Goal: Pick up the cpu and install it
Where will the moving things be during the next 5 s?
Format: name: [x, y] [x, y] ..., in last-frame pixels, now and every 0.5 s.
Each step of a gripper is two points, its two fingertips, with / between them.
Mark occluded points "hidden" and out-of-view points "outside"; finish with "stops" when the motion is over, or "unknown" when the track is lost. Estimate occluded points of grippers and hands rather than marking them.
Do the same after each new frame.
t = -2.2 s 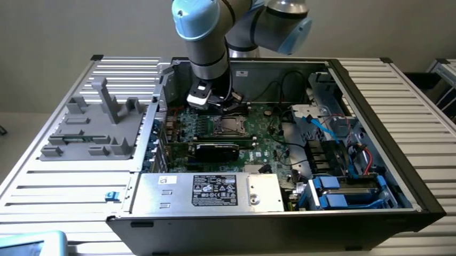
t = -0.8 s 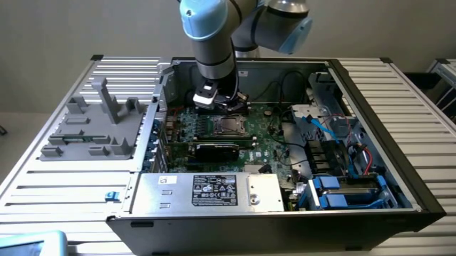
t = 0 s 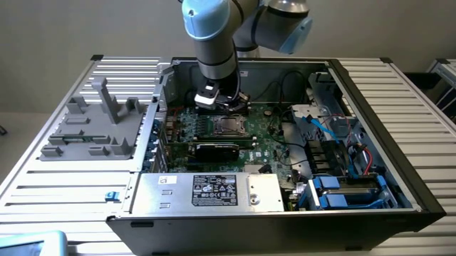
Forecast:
gripper: [228, 113]/[229, 114] [229, 113]/[230, 114] [230, 113]/[231, 113] [229, 113]/[229, 113] [223, 113]/[224, 113] [219, 112]/[219, 112] stops

